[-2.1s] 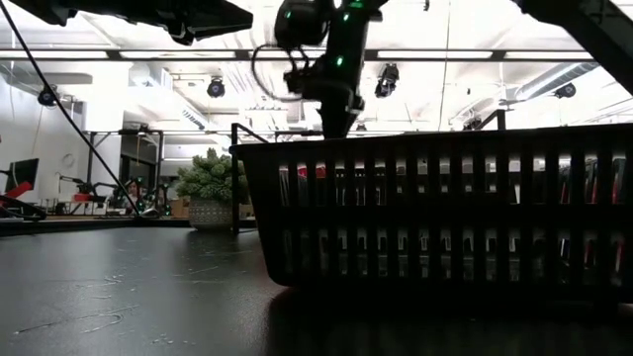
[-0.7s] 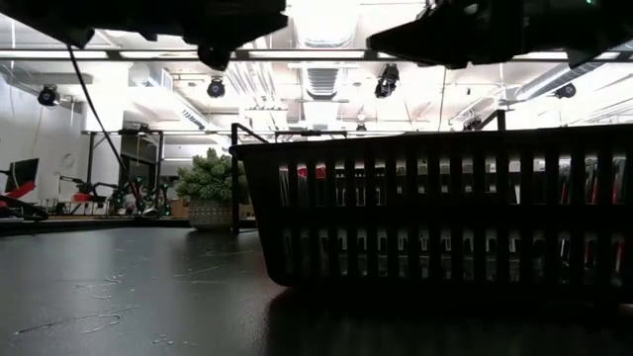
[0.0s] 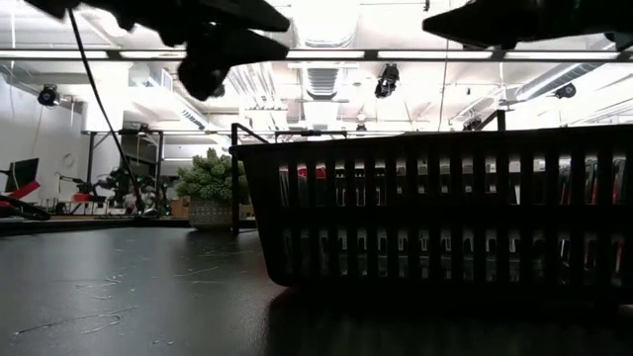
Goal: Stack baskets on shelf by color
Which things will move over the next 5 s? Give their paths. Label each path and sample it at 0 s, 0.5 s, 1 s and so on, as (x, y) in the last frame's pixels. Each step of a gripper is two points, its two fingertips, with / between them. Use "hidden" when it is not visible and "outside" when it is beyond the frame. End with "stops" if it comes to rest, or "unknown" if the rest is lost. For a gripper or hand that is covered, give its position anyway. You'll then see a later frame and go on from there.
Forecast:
black slotted basket: (460, 214) (460, 214) (460, 214) (433, 213) (400, 212) (367, 212) (360, 212) (360, 212) (360, 212) (347, 133) (336, 63)
left gripper: (290, 25)/(288, 51) (290, 107)/(277, 65) (321, 150)/(312, 130) (314, 152)/(307, 139) (298, 143)/(292, 133) (282, 135)/(278, 128) (278, 130)/(274, 123) (286, 89)/(283, 82) (286, 45)/(286, 40) (262, 35)/(263, 30) (236, 32)/(237, 26)
right gripper: (422, 24)/(423, 29) (430, 17)/(431, 23) (430, 17)/(431, 23) (431, 19)/(432, 25) (431, 22)/(432, 28) (431, 25)/(432, 31) outside (536, 54)/(475, 73) (536, 166)/(475, 157) (458, 109)/(424, 100) (377, 34)/(372, 31)

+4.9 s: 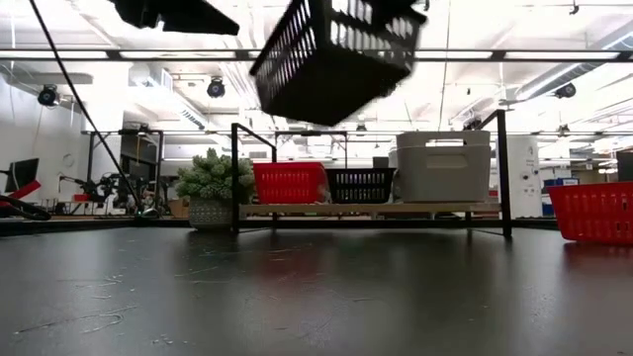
black slotted basket: (334, 55) (344, 92) (354, 125) (360, 139) (358, 144) (355, 151) (353, 158) (352, 165) (352, 167) (352, 174) (352, 180)
left gripper: (237, 34)/(238, 28) (231, 25)/(232, 19) (226, 19)/(228, 13) stops
right gripper: (381, 25)/(374, 22) (364, 73)/(362, 70) (352, 114)/(355, 112) (360, 127)/(363, 124) (359, 133)/(362, 130) (357, 140)/(360, 137) (354, 147)/(357, 144) (354, 151)/(358, 147) (352, 145)/(356, 142) (347, 149)/(351, 148) (345, 165)/(348, 164)

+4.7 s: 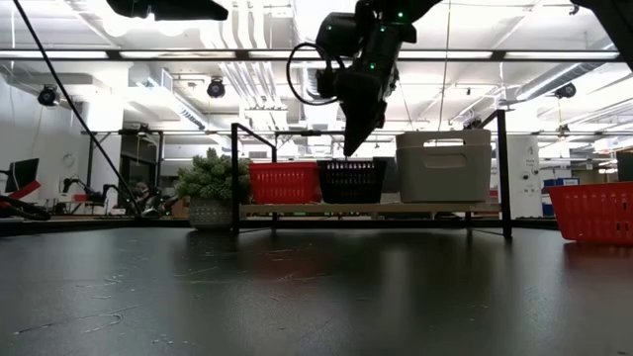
gray plastic bin: hidden hidden hidden hidden hidden hidden hidden hidden (54, 196) (73, 198) (73, 198)
left gripper: (226, 19)/(228, 13) (226, 19)/(228, 13) (226, 19)/(228, 13) (226, 19)/(228, 13) outside (192, 30)/(186, 29) outside outside (119, 154)/(112, 153) (190, 106)/(186, 103) outside
right gripper: (346, 155)/(349, 154) (344, 172)/(347, 171) (341, 150)/(345, 149) (337, 95)/(342, 95) (376, 44)/(399, 48) (404, 18)/(423, 40) (417, 30)/(434, 47) (416, 31)/(433, 47) (412, 30)/(431, 49) (377, 27)/(409, 52) (291, 28)/(349, 47)

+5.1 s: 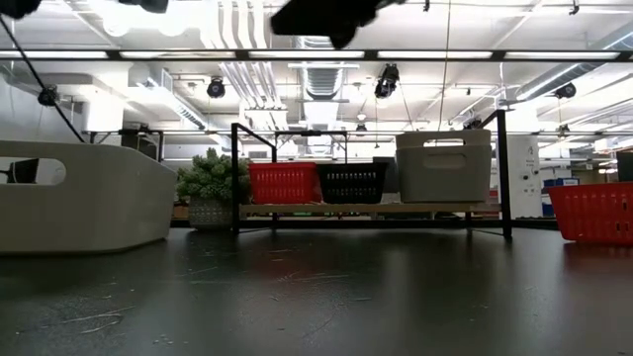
gray plastic bin: (73, 198) (73, 198) (73, 198) (73, 198) (73, 198) (97, 198) (164, 199) (182, 199) (187, 199) (209, 199) (214, 199)
left gripper: outside outside (190, 95)/(189, 90) (180, 128)/(177, 125) (171, 162)/(165, 161) (180, 177)/(174, 177) (184, 156)/(178, 154) outside (64, 186)/(56, 186) (98, 164)/(92, 162) (133, 118)/(129, 115)
right gripper: (274, 29)/(337, 46) (274, 68)/(308, 77) (274, 108)/(278, 107) (324, 88)/(328, 89) (374, 69)/(378, 72) (415, 59)/(421, 64) (426, 74)/(431, 79) (425, 77)/(430, 82) (423, 76)/(428, 80) (419, 74)/(425, 78) (387, 61)/(391, 65)

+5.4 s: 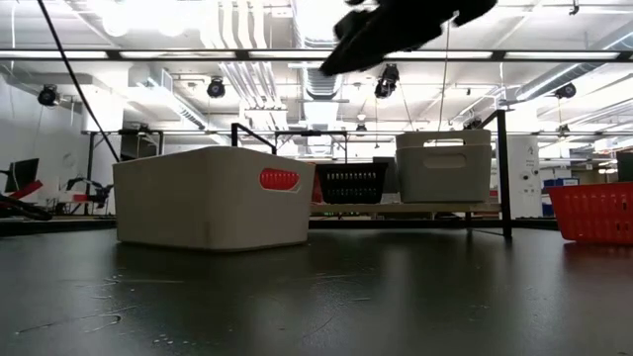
gray plastic bin: (214, 199) (213, 199) (223, 197) (257, 160) (302, 75) (349, 55) (397, 78) (436, 99) (439, 112) (443, 124) (445, 137)
right gripper: (321, 69)/(326, 74) (273, 143)/(264, 136) (256, 177)/(247, 165) (246, 187)/(247, 176) outside outside outside (419, 80)/(424, 76) (421, 97)/(426, 93) (425, 113)/(430, 109) (425, 107)/(431, 103)

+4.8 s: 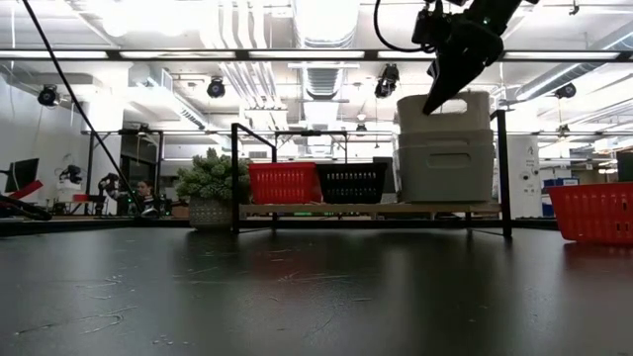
gray plastic bin: (445, 129) (444, 149) stops
red slotted basket: (605, 213) (605, 213) (605, 213) (605, 213) (605, 213) (605, 213) (605, 213) (605, 213) (605, 210) (604, 205) (518, 148)
right gripper: (425, 114)/(431, 110) (425, 96)/(430, 93) (410, 60)/(415, 58) (473, 47)/(465, 42) (535, 113)/(539, 108) (578, 133)/(575, 128) (588, 148)/(579, 143) (584, 155)/(572, 150) (592, 168)/(580, 163) (604, 186)/(595, 180) (532, 130)/(525, 125)

